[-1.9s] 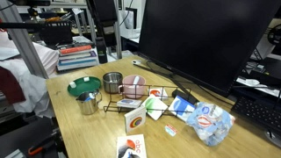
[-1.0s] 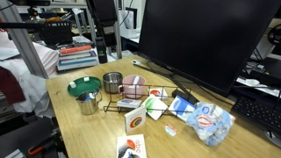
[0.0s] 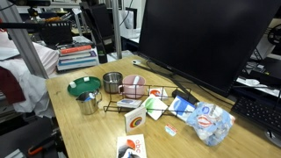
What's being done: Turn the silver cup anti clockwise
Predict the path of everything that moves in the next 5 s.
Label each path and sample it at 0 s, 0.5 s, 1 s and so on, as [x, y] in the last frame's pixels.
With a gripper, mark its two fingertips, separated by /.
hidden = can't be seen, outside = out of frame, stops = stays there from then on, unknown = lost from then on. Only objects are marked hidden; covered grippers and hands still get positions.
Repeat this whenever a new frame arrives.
gripper: [111, 52]/[101, 43] [107, 56]/[96, 47] [111, 73]/[99, 65] [113, 78]/[101, 70] [114, 77]/[101, 70] [120, 83]/[105, 76] [111, 92]/[99, 83] [107, 92]/[96, 82] [106, 94]/[95, 84] [105, 97]/[95, 87] [105, 101]/[95, 91]

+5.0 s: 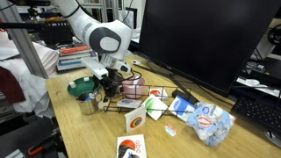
silver cup with spout and handle: [89, 102] [89, 102] [88, 103] [87, 105] [82, 105] [86, 99] [88, 101] [86, 100] [85, 100] [86, 102] [87, 103]
gripper: [105, 101]/[95, 91] [105, 103]/[95, 94] [102, 103]/[97, 98] [100, 103]/[98, 101] [96, 103]/[94, 101] [100, 95]/[98, 94] [100, 96]/[97, 95] [95, 93]/[92, 93] [94, 93]/[90, 93] [90, 95]/[86, 96] [88, 97]/[85, 98]

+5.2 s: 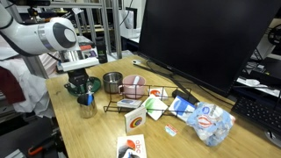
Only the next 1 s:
gripper: [87, 98]/[84, 99] [90, 97]/[80, 101] [92, 93]/[76, 99]

